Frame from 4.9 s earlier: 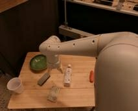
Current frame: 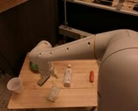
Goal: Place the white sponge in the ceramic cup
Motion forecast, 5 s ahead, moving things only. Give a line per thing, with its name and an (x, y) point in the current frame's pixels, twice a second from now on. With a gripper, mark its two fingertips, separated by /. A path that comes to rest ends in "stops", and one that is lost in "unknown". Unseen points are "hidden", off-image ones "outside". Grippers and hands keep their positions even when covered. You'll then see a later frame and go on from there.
robot's right gripper: (43, 80)/(57, 77) (41, 83)/(56, 78) (40, 86)/(54, 81) (40, 87)/(55, 82) (46, 90)/(59, 87) (48, 90)/(61, 90) (47, 90)/(63, 91) (47, 90)/(62, 91) (46, 91)/(61, 92) stops

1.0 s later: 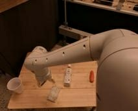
robot's right gripper: (40, 86)/(54, 81) (40, 87)/(55, 82) (46, 90)/(59, 87) (48, 90)/(61, 90) (47, 90)/(63, 91) (47, 90)/(62, 91) (46, 91)/(61, 92) (46, 91)/(61, 92) (45, 90)/(60, 91) (44, 91)/(59, 91) (44, 92)/(59, 92)

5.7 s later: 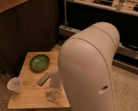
white sponge: (54, 94) (54, 94) (54, 94) (53, 94) (53, 94) (52, 94) (52, 94) (51, 93) (51, 92) (51, 90) (50, 89)
robot's right gripper: (46, 89)/(60, 91) (46, 88)/(60, 90) (46, 87)/(60, 90) (47, 85)/(61, 91) (47, 86)/(61, 92) (47, 87)/(60, 93) (49, 88)/(57, 92) (52, 89)/(54, 90) (52, 87)/(54, 88) (51, 84)/(54, 85) (51, 82)/(54, 83)

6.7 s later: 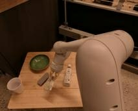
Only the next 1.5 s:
white sponge: (49, 84) (47, 82) (42, 83) (35, 81)
robot's right gripper: (50, 80)/(55, 81) (50, 79)/(51, 80) (47, 80)/(47, 80) (38, 79)/(39, 79)

